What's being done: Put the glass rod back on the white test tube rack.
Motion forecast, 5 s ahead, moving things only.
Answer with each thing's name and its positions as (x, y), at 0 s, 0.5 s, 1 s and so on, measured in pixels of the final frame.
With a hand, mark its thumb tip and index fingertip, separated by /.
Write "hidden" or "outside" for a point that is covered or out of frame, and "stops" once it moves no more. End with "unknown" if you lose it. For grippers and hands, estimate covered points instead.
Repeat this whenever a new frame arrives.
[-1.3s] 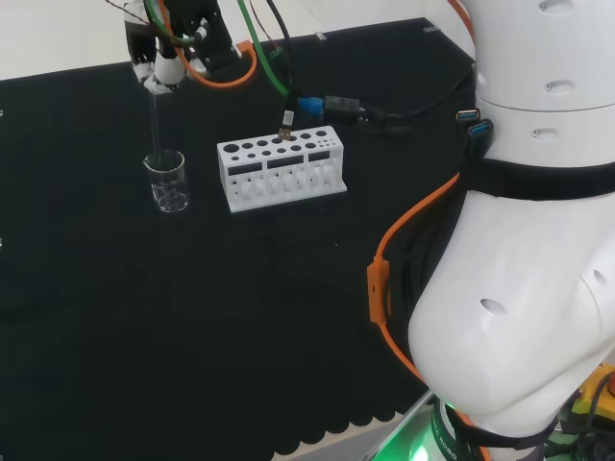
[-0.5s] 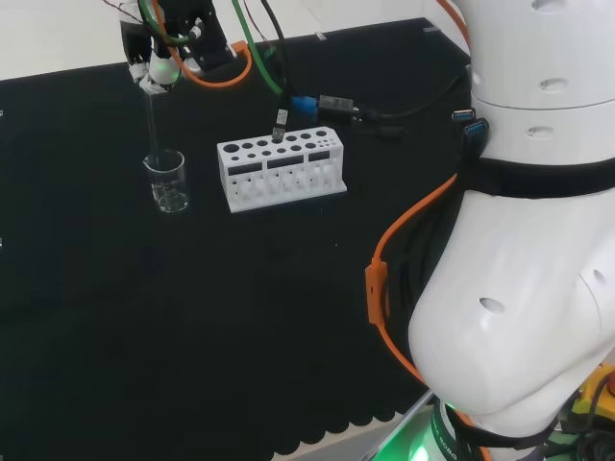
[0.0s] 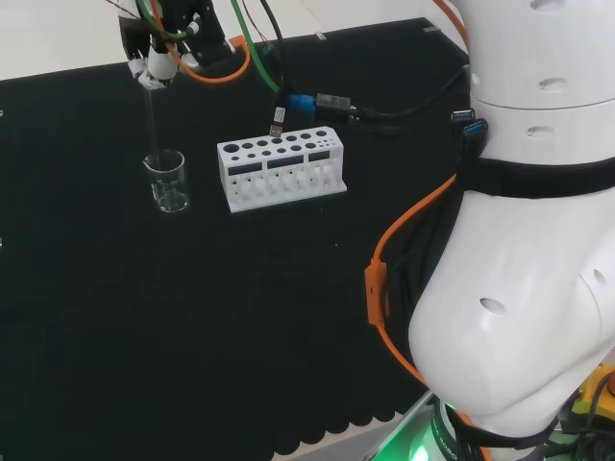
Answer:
clear glass rod: (152, 128) (165, 108) (179, 89) (196, 72) (227, 68) (258, 63) (279, 61) (296, 64) (301, 64) (300, 69) (299, 73)
five-fingered robot hand: (151, 83)/(139, 72) (166, 61)/(155, 51) (181, 40)/(170, 30) (200, 22)/(189, 13) (232, 18)/(223, 9) (265, 14)/(256, 5) (290, 12)/(281, 3) (308, 15)/(300, 5) (310, 15)/(302, 7) (309, 20)/(301, 11) (309, 26)/(300, 16)

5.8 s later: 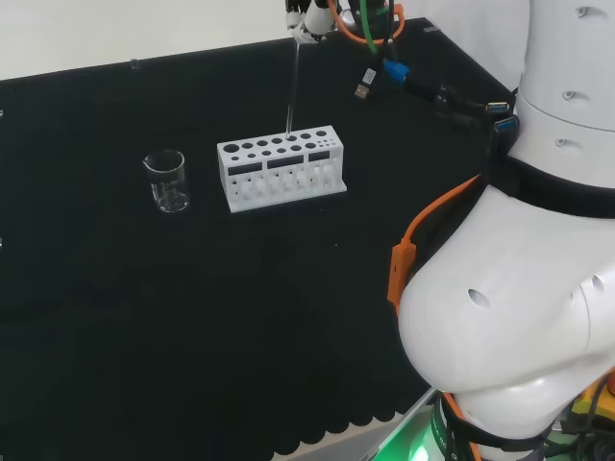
clear glass rod: (293, 84) (294, 91) (296, 94) (295, 101) (289, 104) (288, 109) (288, 114) (289, 119) stops
five-fingered robot hand: (303, 37)/(294, 26) (304, 42)/(295, 32) (307, 46)/(297, 36) (303, 53)/(294, 42) (294, 55)/(285, 44) (291, 60)/(283, 50) (289, 64)/(281, 55) (293, 70)/(284, 61) (294, 68)/(285, 59) (293, 67)/(286, 50) (292, 66)/(287, 41)

